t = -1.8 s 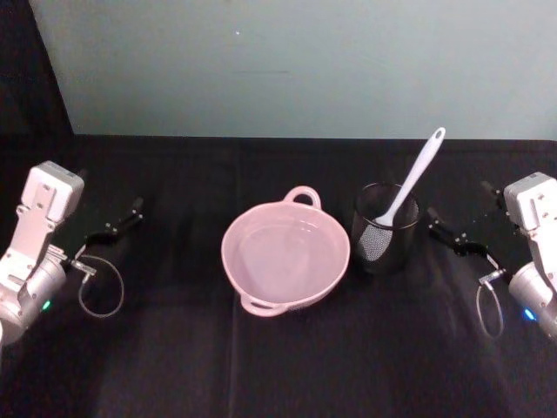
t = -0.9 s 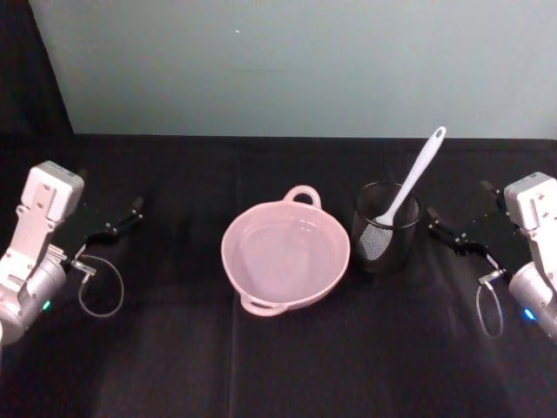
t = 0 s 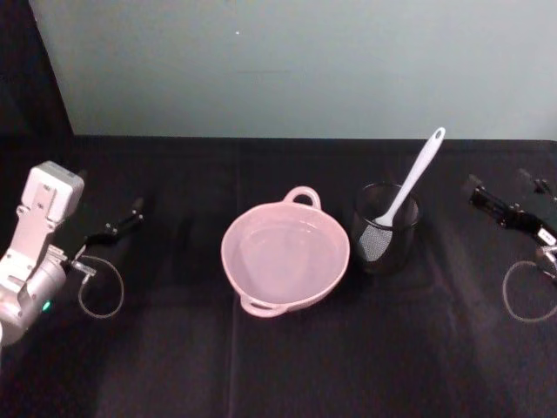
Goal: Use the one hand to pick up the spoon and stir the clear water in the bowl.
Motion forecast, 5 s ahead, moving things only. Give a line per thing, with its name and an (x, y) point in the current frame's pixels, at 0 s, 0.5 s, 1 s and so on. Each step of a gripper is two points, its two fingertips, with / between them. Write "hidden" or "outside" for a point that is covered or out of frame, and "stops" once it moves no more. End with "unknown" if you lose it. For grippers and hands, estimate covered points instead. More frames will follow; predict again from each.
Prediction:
white silicone spatula: (403, 196) (403, 196) (403, 196) (403, 196) (403, 196) (402, 195) (414, 150) (395, 110) (323, 111) (302, 189) (278, 216)
robot's right gripper: (468, 184)/(516, 176) (436, 158)/(465, 171) (415, 145)/(444, 156) (412, 144)/(441, 154) (418, 146)/(435, 152) (427, 149)/(431, 151) (433, 115)/(437, 115) (437, 32)/(442, 29) (331, 70)/(336, 65) (302, 156)/(307, 150) (281, 181)/(285, 175)

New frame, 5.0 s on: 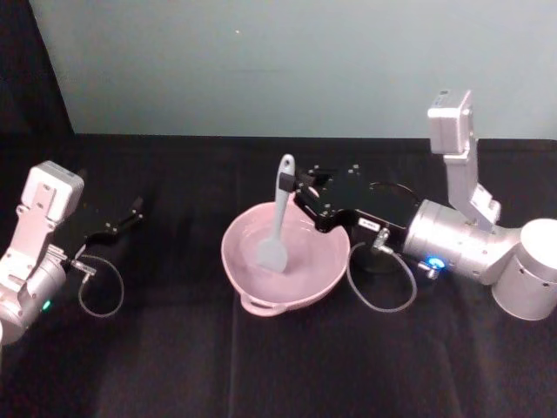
white silicone spatula: (278, 216) (270, 192) (302, 185) (280, 223) (289, 200) (300, 185) (308, 201) (274, 206) (281, 194) (300, 200) (292, 204)
robot's right gripper: (281, 181)/(285, 175) (268, 159)/(272, 153) (296, 155)/(301, 150) (280, 188)/(284, 182) (261, 163)/(266, 158) (301, 147)/(307, 142) (308, 178)/(314, 173) (267, 189)/(272, 183) (279, 158)/(285, 153) (306, 162)/(312, 157) (281, 189)/(286, 184)

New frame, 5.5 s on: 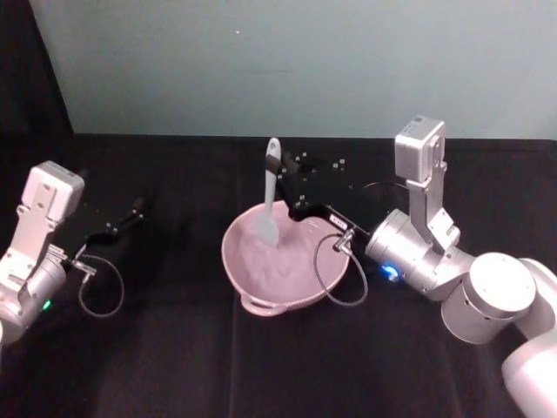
white silicone spatula: (270, 193) (312, 189) (291, 232) (264, 214) (289, 201) (299, 207) (286, 222) (300, 210) (315, 197) (293, 223) (298, 200)
robot's right gripper: (269, 161)/(275, 156) (311, 156)/(317, 151) (294, 197)/(299, 191) (257, 186)/(263, 181) (292, 149)/(298, 145) (308, 175)/(313, 170) (267, 186)/(272, 181) (285, 151)/(291, 146) (318, 156)/(324, 151) (290, 195)/(295, 190) (267, 174)/(272, 169)

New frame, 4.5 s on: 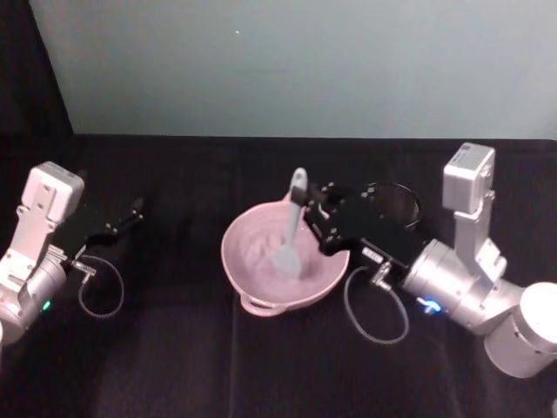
white silicone spatula: (292, 225) (298, 201) (306, 182) (299, 203) (288, 202) (302, 176) (332, 150) (394, 133) (415, 146) (412, 163) (407, 179)
robot's right gripper: (294, 193)/(299, 187) (266, 178)/(271, 173) (305, 147)/(311, 142) (304, 173)/(310, 168) (276, 174)/(282, 169) (306, 142)/(312, 139) (343, 105)/(349, 103) (429, 73)/(434, 72) (444, 96)/(449, 96) (435, 122)/(439, 123) (429, 138)/(433, 138)

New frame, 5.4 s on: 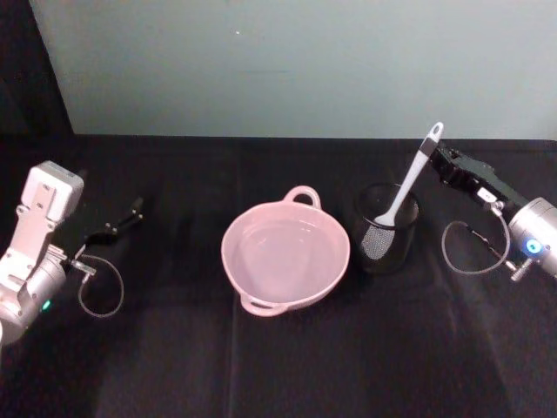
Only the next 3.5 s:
robot's right gripper: (425, 146)/(430, 146) (425, 147)/(430, 147) (416, 145)/(434, 146) (410, 145)/(441, 147) (422, 159)/(462, 150) (447, 180)/(496, 160) (490, 183)/(546, 167) (490, 187)/(546, 172)

